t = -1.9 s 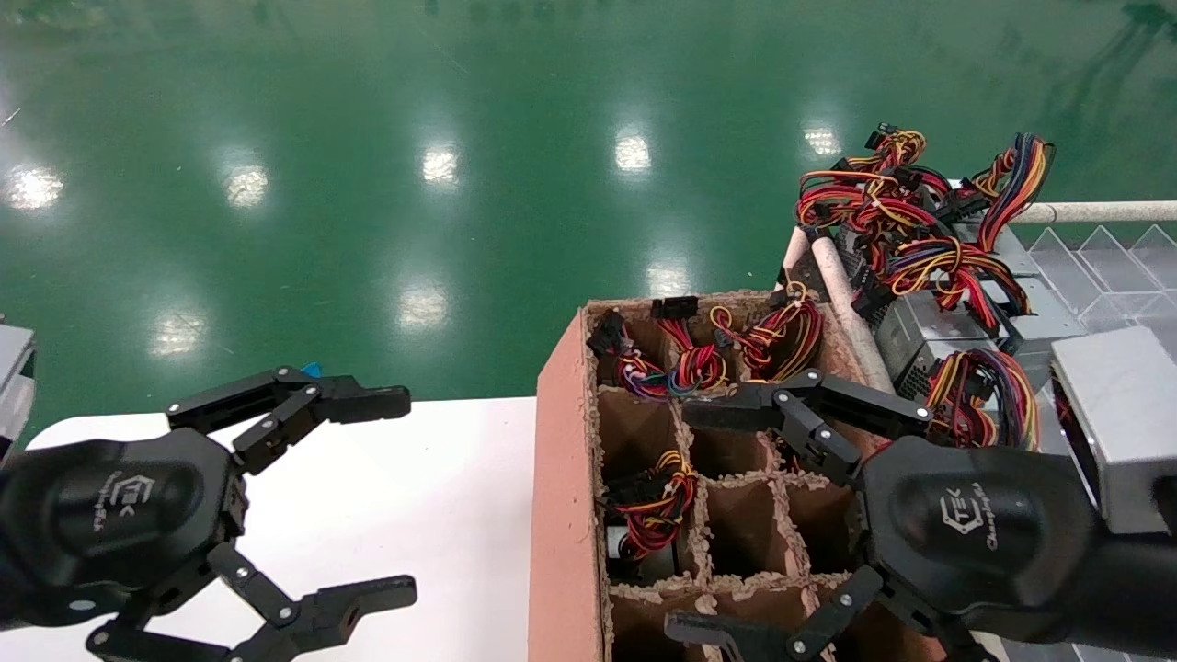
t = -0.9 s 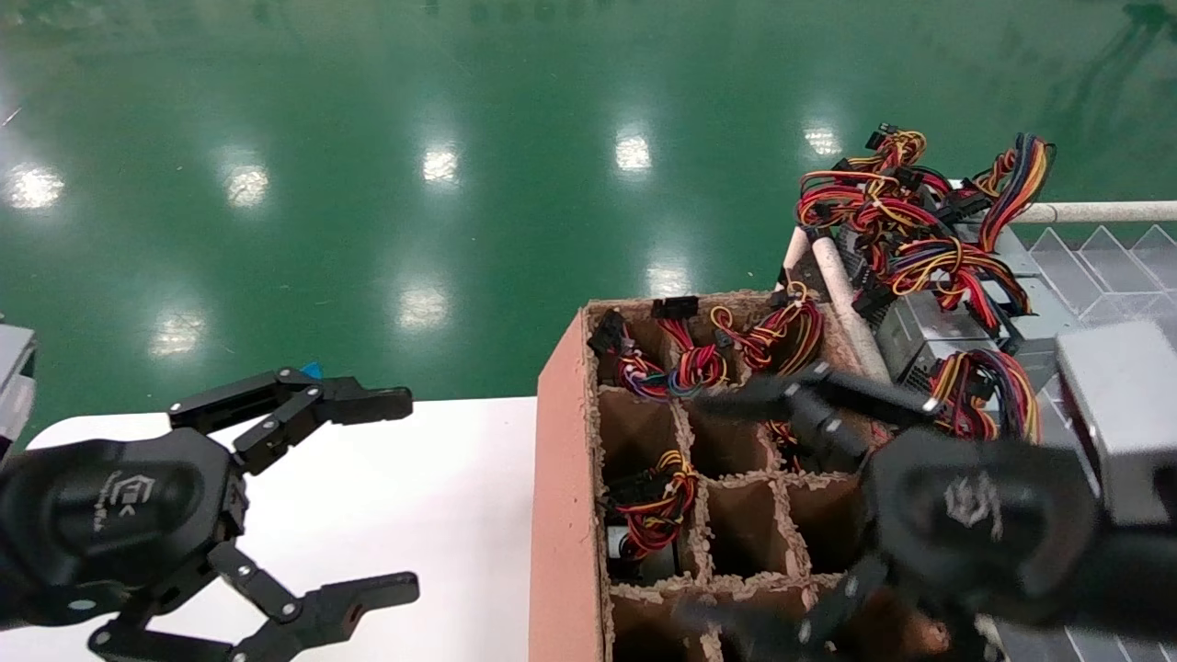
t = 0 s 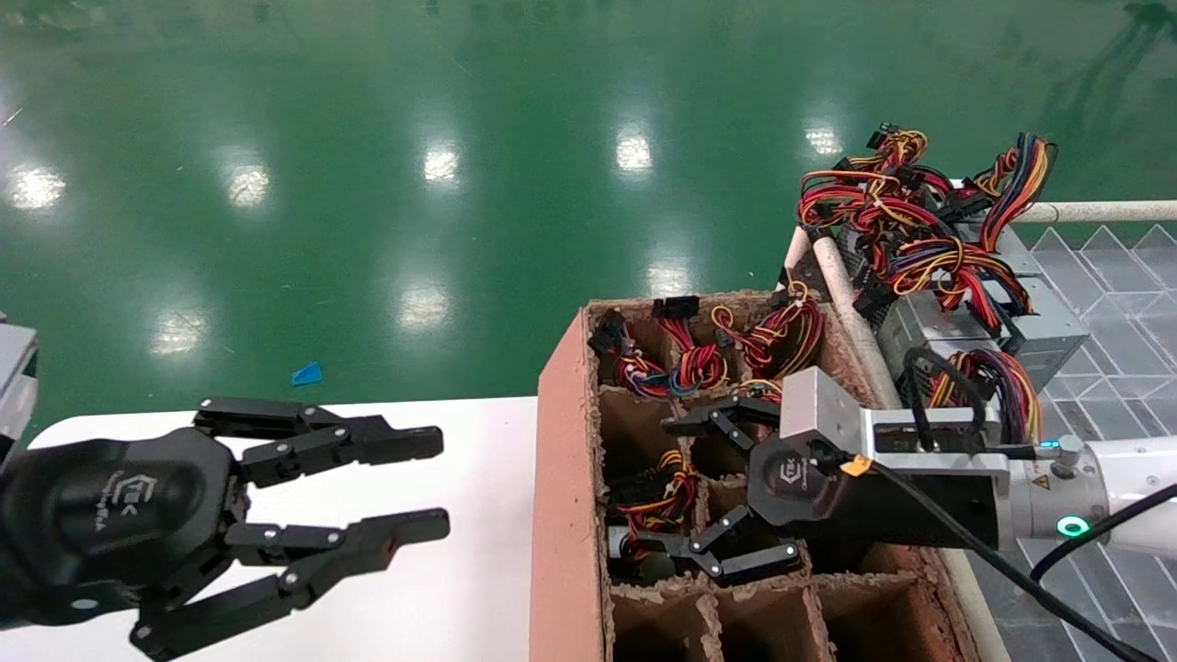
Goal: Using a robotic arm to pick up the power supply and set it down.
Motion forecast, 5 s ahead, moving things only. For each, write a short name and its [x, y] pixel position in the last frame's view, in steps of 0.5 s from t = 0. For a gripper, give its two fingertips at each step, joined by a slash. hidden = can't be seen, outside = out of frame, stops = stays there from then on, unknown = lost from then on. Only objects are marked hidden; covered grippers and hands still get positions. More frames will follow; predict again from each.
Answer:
grey power supply with coloured cables: [647, 537] [647, 537] [647, 537] [647, 537] [647, 541] [652, 538] [659, 525] [676, 491] [701, 414] [797, 329] [950, 268]
robot's left gripper: [439, 529]/[434, 437] [445, 493]/[444, 466] stops
robot's right gripper: [657, 543]/[672, 452] [651, 532]/[661, 460] [649, 517]/[653, 480] [656, 517]/[656, 506] [654, 518]/[653, 510] [682, 518]/[679, 510] [705, 466]/[702, 459] [730, 341]/[728, 335] [776, 184]/[776, 176] outside outside

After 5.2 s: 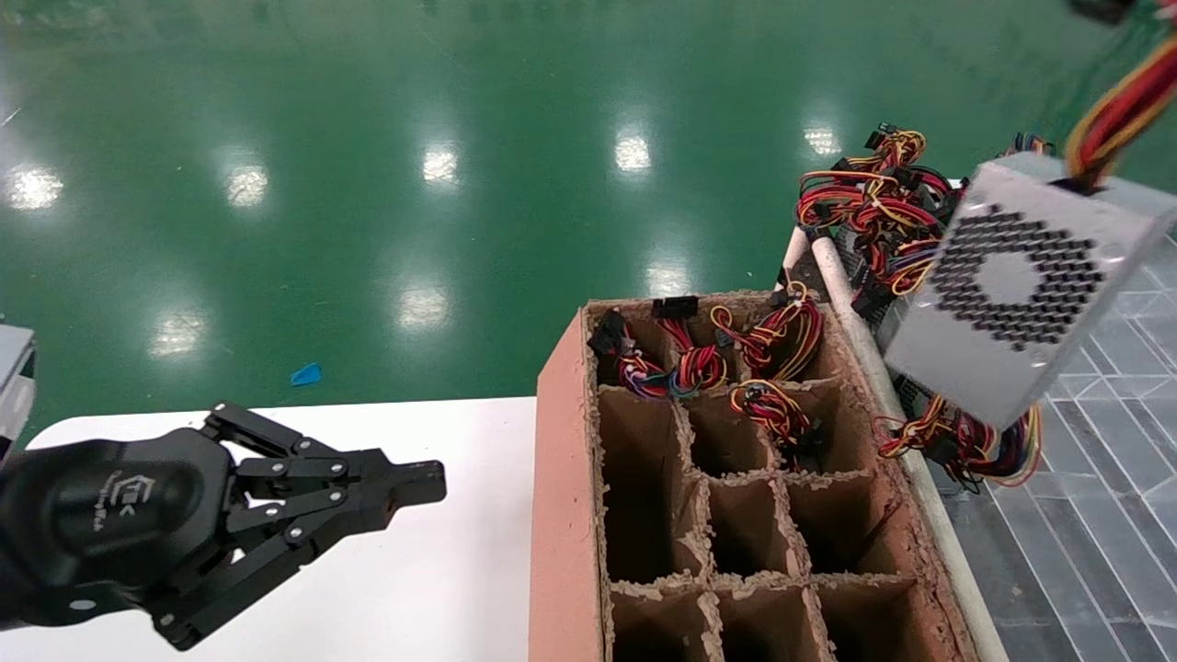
grey power supply with coloured cables: [1028, 272] [1115, 246] [1146, 346] [1130, 386] [1115, 425] [1096, 458] [1067, 485] [1059, 489] [1056, 493] [1029, 462] [1019, 458]
robot's right gripper: outside outside outside outside outside outside outside outside outside outside [1122, 293]/[1124, 286]

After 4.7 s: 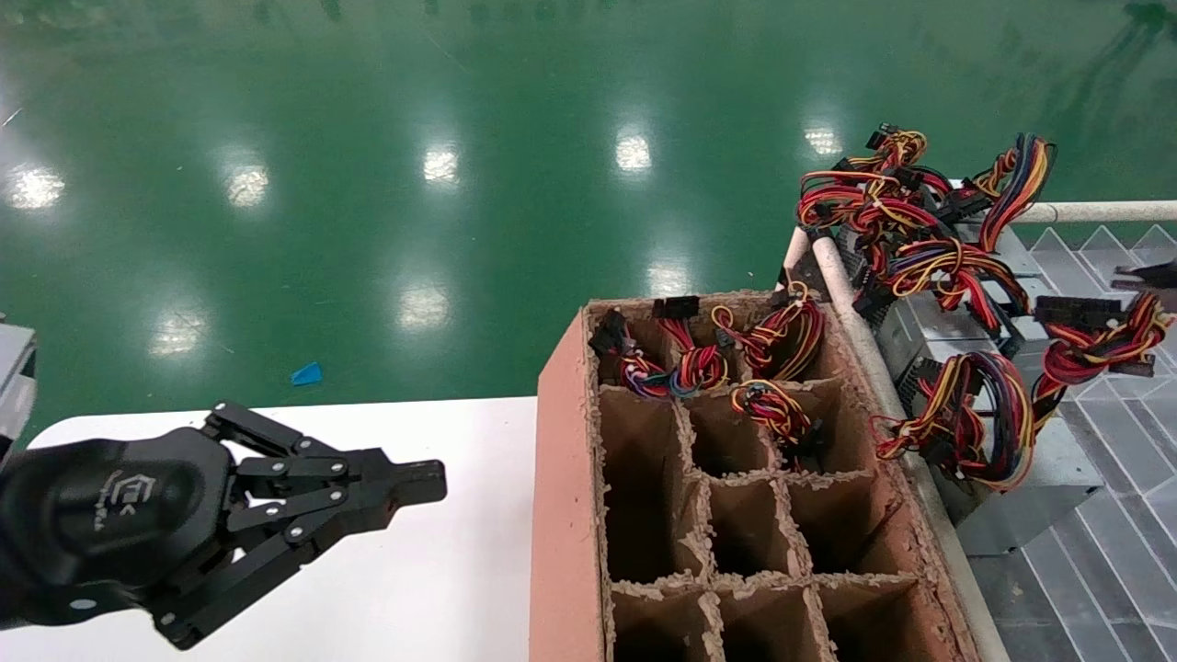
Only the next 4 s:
grey power supply with coloured cables: [1019, 458] [1019, 458] [1021, 463] [1026, 476] stops
robot's left gripper: [445, 484]/[445, 475] [445, 484]/[445, 475] [445, 484]/[445, 475] [445, 484]/[445, 475] [445, 484]/[445, 475] [445, 484]/[445, 474] [445, 500]/[442, 459] [434, 542]/[429, 427] [415, 579]/[411, 405]
robot's right gripper: [1154, 295]/[1156, 289] [1123, 285]/[1124, 279] [1155, 285]/[1164, 259] [1146, 280]/[1175, 199] [1013, 343]/[1046, 225] [882, 420]/[904, 291] [783, 504]/[796, 363] [714, 603]/[719, 437] [699, 635]/[702, 459]

